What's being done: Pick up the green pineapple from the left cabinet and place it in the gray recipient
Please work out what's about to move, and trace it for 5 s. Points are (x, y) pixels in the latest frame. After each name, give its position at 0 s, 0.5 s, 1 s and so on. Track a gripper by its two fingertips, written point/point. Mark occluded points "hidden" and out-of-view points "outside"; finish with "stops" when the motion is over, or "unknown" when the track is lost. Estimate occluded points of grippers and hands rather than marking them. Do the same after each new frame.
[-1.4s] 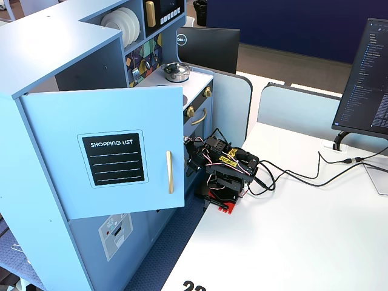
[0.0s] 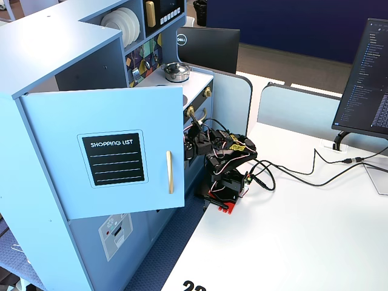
black robot gripper: (154, 153)/(156, 158) (153, 152)/(155, 160) (151, 150)/(155, 162) (147, 148)/(151, 163) (139, 148)/(143, 163) (132, 151)/(135, 161) (131, 148)/(134, 155) (143, 133)/(145, 140) (162, 105)/(162, 111) (166, 85)/(162, 92) (158, 93)/(153, 101)

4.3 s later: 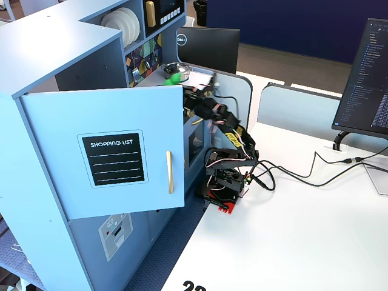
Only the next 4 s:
black robot gripper: (170, 82)/(166, 88) (161, 90)/(156, 97) (153, 98)/(147, 107) (154, 107)/(149, 115) (161, 118)/(159, 124) (167, 141)/(168, 144) (171, 166)/(173, 169) stops

